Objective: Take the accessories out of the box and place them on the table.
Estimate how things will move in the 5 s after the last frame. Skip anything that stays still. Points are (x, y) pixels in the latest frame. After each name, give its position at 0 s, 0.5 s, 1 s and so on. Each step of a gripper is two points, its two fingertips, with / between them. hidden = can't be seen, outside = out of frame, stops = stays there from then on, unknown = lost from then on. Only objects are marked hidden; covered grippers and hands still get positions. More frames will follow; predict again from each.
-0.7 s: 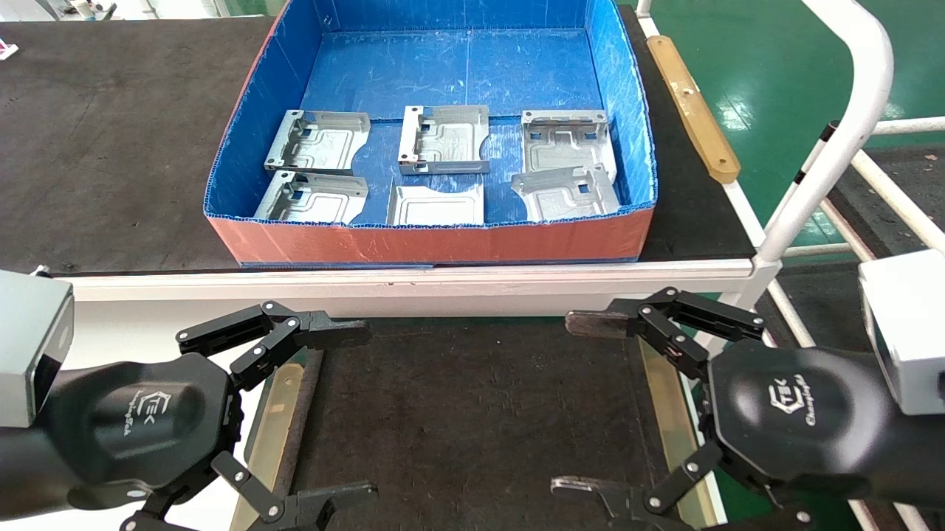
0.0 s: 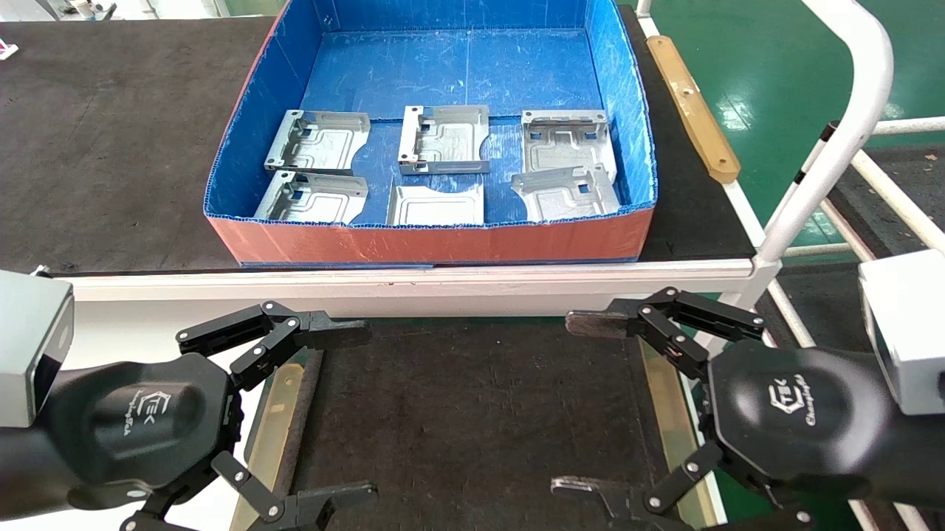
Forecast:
robot's left gripper: (357, 444)/(352, 325) (376, 414)/(365, 308) (414, 283)/(385, 209) (434, 190)/(395, 140) (436, 152)/(392, 117) (425, 147)/(380, 120) (432, 140)/(385, 118) (435, 135)/(388, 114) (434, 134)/(391, 115) (429, 130)/(402, 117) (424, 120)/(413, 115)

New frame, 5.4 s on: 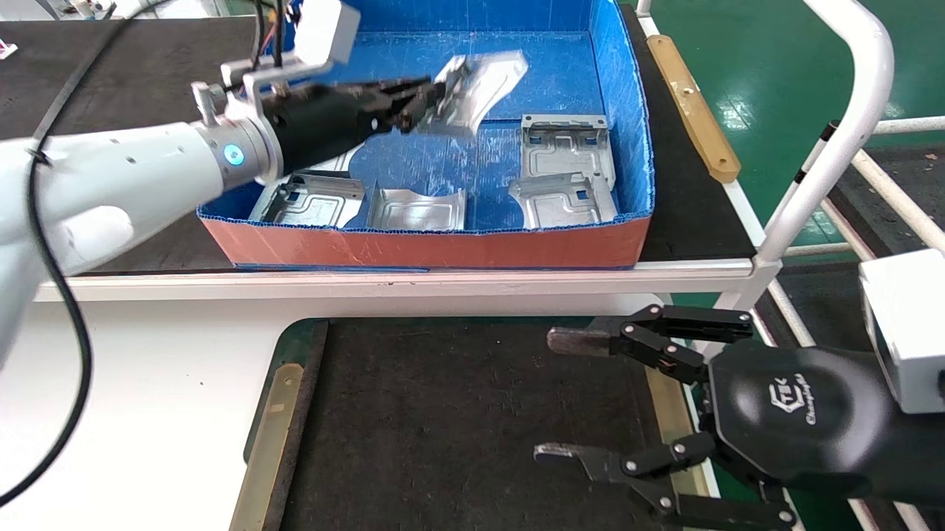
silver metal bracket: (470, 93) (475, 59) (434, 227) (421, 454) (493, 484) (571, 457) (564, 412) (583, 398) (598, 417) stops
robot's left gripper: (427, 82)/(419, 79) (427, 47)/(420, 41) (414, 153)/(410, 142) (415, 339)/(414, 325) (478, 412)/(478, 401) (547, 403)/(546, 394) (548, 373)/(547, 365) (558, 359)/(557, 351) (573, 373)/(572, 364) (578, 377)/(576, 366) (577, 384)/(573, 358)
robot's right gripper: (589, 445)/(592, 347) (577, 416)/(579, 369) (575, 398)/(576, 385) (575, 394)/(575, 388) (575, 394)/(575, 388) (575, 397)/(576, 385) (577, 415)/(580, 369) (588, 445)/(592, 348) (597, 459)/(600, 339) stops

